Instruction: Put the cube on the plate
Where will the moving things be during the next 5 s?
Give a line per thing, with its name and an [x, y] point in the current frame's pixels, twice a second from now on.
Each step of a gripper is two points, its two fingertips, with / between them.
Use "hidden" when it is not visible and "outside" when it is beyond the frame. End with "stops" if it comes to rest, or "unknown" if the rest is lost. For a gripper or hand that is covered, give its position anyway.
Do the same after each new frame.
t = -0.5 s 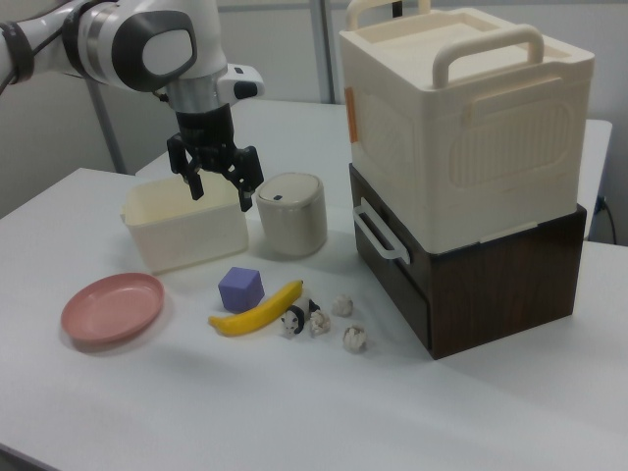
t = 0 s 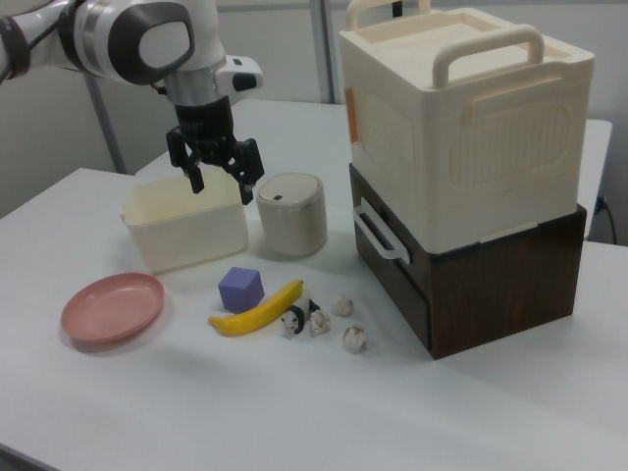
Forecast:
gripper: [248, 201]/[203, 192] [246, 204]/[201, 194] [244, 204]/[199, 193] [243, 203]/[199, 192] [242, 204]/[198, 193] [242, 204]/[198, 193] [244, 209]/[200, 198] [267, 235]/[225, 227] [265, 277]/[225, 272] [258, 290]/[220, 285] [255, 289]/[232, 286]

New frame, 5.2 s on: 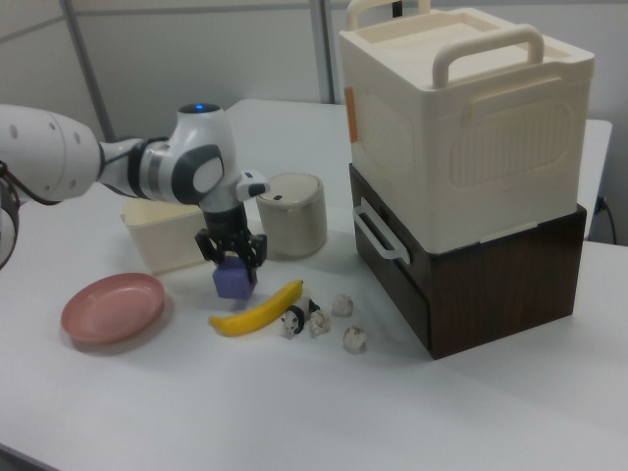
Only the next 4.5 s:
purple cube: [234, 279] [156, 259] [109, 264] [99, 280] [116, 290] stops
gripper: [253, 280]/[229, 277] [182, 257]/[158, 255] [100, 275]/[77, 273] [127, 281]/[104, 279] [142, 277]/[107, 273] [188, 228]/[154, 220] [244, 213]/[209, 202] [238, 214]/[200, 203] [241, 212]/[203, 200] [245, 201]/[207, 187]

